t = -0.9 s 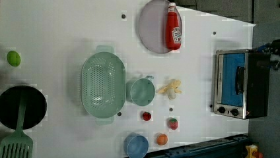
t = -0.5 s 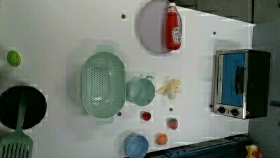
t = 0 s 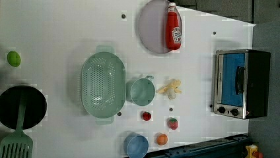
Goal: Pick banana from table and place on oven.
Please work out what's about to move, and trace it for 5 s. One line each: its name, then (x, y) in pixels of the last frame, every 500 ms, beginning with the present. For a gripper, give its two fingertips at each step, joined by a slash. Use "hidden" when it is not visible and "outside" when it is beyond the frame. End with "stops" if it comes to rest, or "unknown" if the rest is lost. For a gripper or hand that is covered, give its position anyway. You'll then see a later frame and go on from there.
peeled toy banana: (171, 89) (171, 89) (171, 89) (171, 89) (171, 89) (174, 83) (193, 77) (240, 75) (272, 78) (277, 82) (274, 84)
black two-finger gripper: outside (205, 84)/(217, 100) (197, 79)/(208, 94) (178, 83)/(189, 96) (162, 91)/(172, 99) (166, 85)/(172, 92) (185, 79)/(190, 85) (231, 76)/(236, 83) (262, 76)/(266, 82) outside (270, 85)/(275, 91)

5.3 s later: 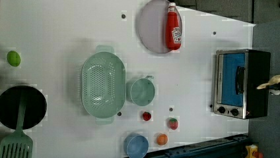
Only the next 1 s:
peeled toy banana: (272, 85) (267, 85) (262, 86)

